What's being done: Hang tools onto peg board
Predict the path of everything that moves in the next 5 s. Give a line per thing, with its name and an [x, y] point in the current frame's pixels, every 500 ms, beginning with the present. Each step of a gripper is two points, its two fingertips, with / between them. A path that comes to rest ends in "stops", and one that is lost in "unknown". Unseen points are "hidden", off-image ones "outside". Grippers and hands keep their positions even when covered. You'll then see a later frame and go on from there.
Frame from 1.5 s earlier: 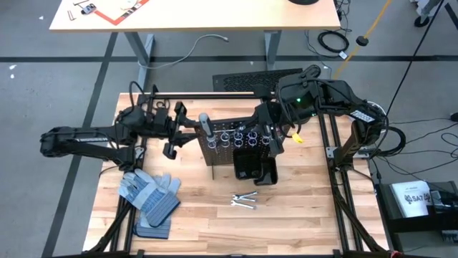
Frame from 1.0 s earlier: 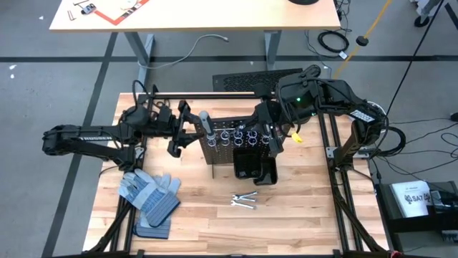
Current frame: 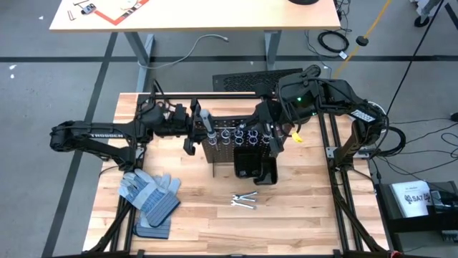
black pegboard: [238, 139] [238, 138] [238, 138] [238, 137] [239, 135] [239, 132] [240, 129] [241, 128] [242, 126] stops
black-handled pliers: [242, 127] [240, 126] [238, 126] [234, 124] [247, 121] [263, 130] [261, 143] [252, 153] [243, 162] [235, 166] [219, 160]
robot's right gripper: [238, 131]/[238, 130] [239, 132]/[238, 130] [233, 130]/[233, 128] [229, 132]/[228, 124] [236, 140]/[232, 123] [256, 129]/[256, 112] [250, 138]/[253, 122] [237, 144]/[248, 132] [238, 152]/[249, 144] [236, 147]/[247, 140] [200, 155]/[208, 143]

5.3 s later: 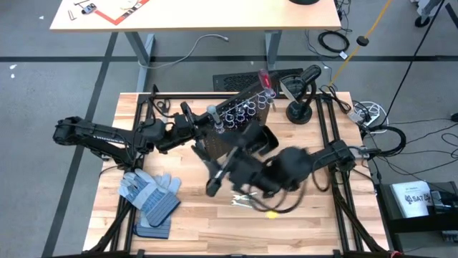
black-handled pliers: [202, 153] [263, 116] [302, 98] [296, 114] [278, 128] [262, 123] [246, 118] [245, 114] [244, 110] [240, 106] [239, 106]
robot's right gripper: [193, 144]/[203, 128] [249, 102]/[256, 84] [313, 75]/[321, 60] [289, 109]/[295, 95] [264, 115]/[273, 104] [243, 115]/[254, 103] [235, 108]/[245, 98] [238, 104]/[242, 99] [238, 101]/[242, 96] [232, 97]/[237, 92] [230, 101]/[234, 95]

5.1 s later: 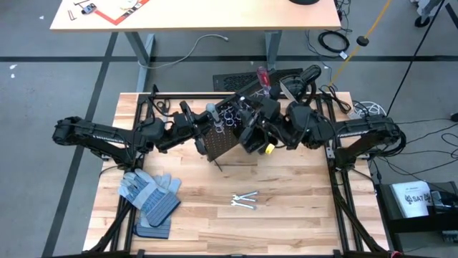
black-handled pliers: [238, 105] [238, 104] [237, 103] [237, 99] [241, 95] [244, 110] [246, 120] [246, 114] [242, 110] [240, 108] [241, 101]
robot's right gripper: [230, 100]/[234, 95] [234, 92]/[238, 88] [232, 94]/[236, 89] [233, 88]/[237, 84] [230, 93]/[235, 87] [228, 98]/[237, 86] [236, 111]/[246, 99] [242, 103]/[254, 94] [231, 102]/[242, 95] [231, 98]/[235, 95] [234, 93]/[238, 90]

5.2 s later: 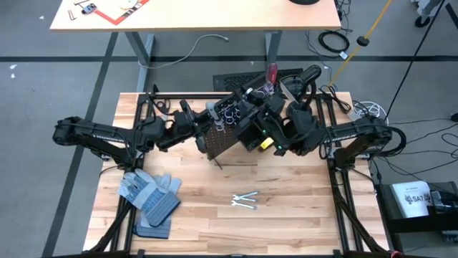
black pegboard: [239, 117] [240, 120] [240, 120] [240, 120] [240, 120] [240, 120] [240, 120] [240, 120] [242, 124] [243, 126] [244, 129]
black-handled pliers: [243, 96] [251, 90] [250, 115] [259, 156] [275, 176] [274, 185] [274, 192] [274, 198] [275, 201] [273, 206] [272, 210]
robot's left gripper: [222, 119]/[223, 122] [222, 120]/[223, 122] [222, 120]/[223, 123] [222, 120]/[223, 122] [222, 119]/[223, 122] [222, 119]/[223, 122] [222, 120]/[223, 122] [222, 120]/[223, 123] [225, 122]/[225, 125] [226, 124]/[226, 126] [226, 128]/[226, 131]
robot's right gripper: [237, 87]/[241, 85] [242, 81]/[247, 78] [241, 101]/[246, 95] [250, 156]/[252, 150] [268, 172]/[270, 168] [259, 184]/[261, 180] [259, 186]/[261, 182] [262, 193]/[265, 190] [262, 194]/[265, 191] [261, 199]/[264, 197] [264, 206]/[268, 204]

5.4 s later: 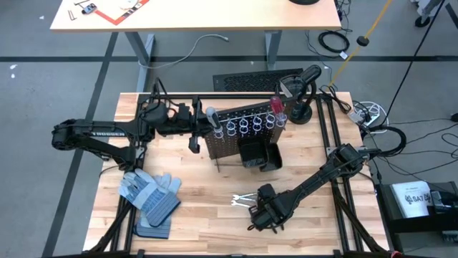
robot's left gripper: [226, 129]/[226, 132] [226, 131]/[226, 134] [226, 130]/[226, 134] [226, 129]/[226, 134] [223, 125]/[222, 137] [214, 123]/[214, 136] [199, 120]/[199, 133] [197, 140]/[198, 152] [201, 164]/[199, 175] [198, 175]/[198, 176] [182, 173]/[182, 173]
robot's right gripper: [265, 205]/[269, 204] [265, 204]/[269, 203] [259, 201]/[268, 198] [258, 200]/[265, 193] [258, 201]/[265, 194] [259, 200]/[265, 193] [258, 199]/[264, 192] [257, 200]/[262, 192] [249, 202]/[255, 193] [240, 205]/[246, 196] [240, 223]/[244, 212]

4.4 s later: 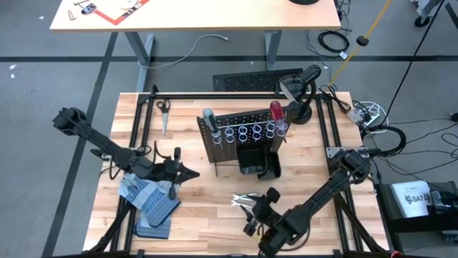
robot's left gripper: [200, 175]/[200, 176] [182, 172]/[182, 172] [190, 176]/[190, 179] [195, 174]/[195, 178] [197, 174]/[197, 179] [198, 170]/[198, 175] stops
robot's right gripper: [241, 204]/[247, 196] [240, 218]/[246, 208] [240, 218]/[244, 208] [240, 208]/[242, 201] [238, 211]/[241, 199] [235, 217]/[237, 206] [227, 219]/[228, 206] [237, 205]/[240, 194] [234, 200]/[239, 189] [237, 202]/[239, 193] [236, 202]/[236, 200]

